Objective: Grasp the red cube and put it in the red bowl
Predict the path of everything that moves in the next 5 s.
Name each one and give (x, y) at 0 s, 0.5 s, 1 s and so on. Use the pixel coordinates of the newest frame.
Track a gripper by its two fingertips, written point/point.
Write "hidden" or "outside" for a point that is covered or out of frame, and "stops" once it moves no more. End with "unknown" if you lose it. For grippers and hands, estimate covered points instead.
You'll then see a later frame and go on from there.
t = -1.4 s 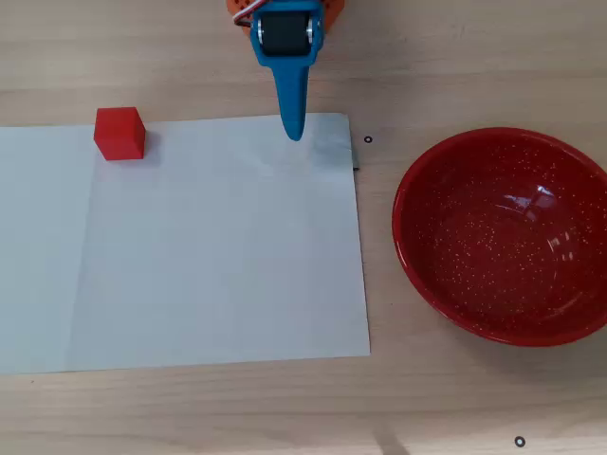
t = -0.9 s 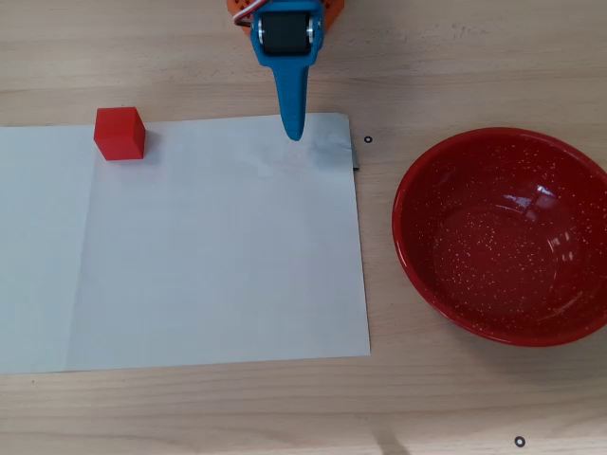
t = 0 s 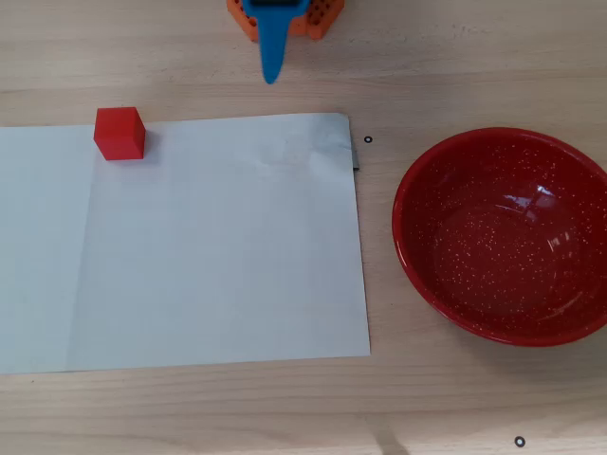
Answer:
red cube: (120, 134) (120, 134) (120, 134) (120, 134) (120, 134) (120, 134) (120, 134) (120, 134) (120, 134) (117, 127) (112, 116)
blue gripper: (270, 82)/(271, 76) (224, 49)/(227, 45) (151, 51)/(156, 44) (102, 94)/(109, 57) (91, 151)/(106, 78) (97, 172)/(114, 91) (100, 191)/(114, 110) (114, 197)/(121, 119) (121, 186)/(120, 127) (120, 173)/(117, 123) (114, 159)/(113, 111)

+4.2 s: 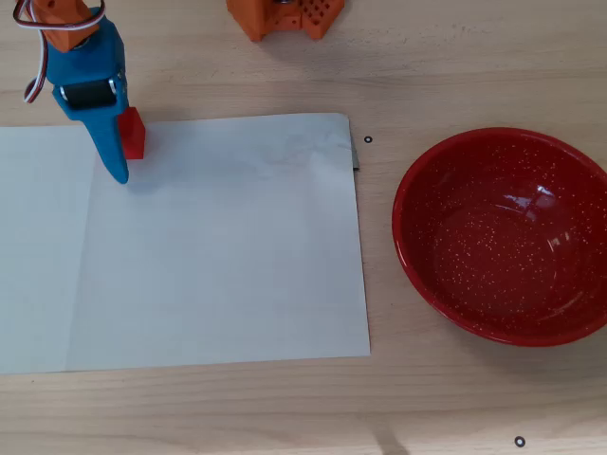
red cube: (120, 134) (115, 122) (110, 111) (173, 111) (340, 119) (521, 99) (522, 265) (517, 272) (513, 279) stops
blue gripper: (123, 182)/(120, 130) (117, 167)/(115, 118) (112, 153)/(111, 106) (175, 151)/(174, 104) (349, 161)/(338, 110) (542, 137)/(504, 94) (596, 209)/(516, 153) (475, 144)/(431, 110) (354, 78)/(345, 68) (320, 105)/(318, 98) (306, 155)/(305, 146)

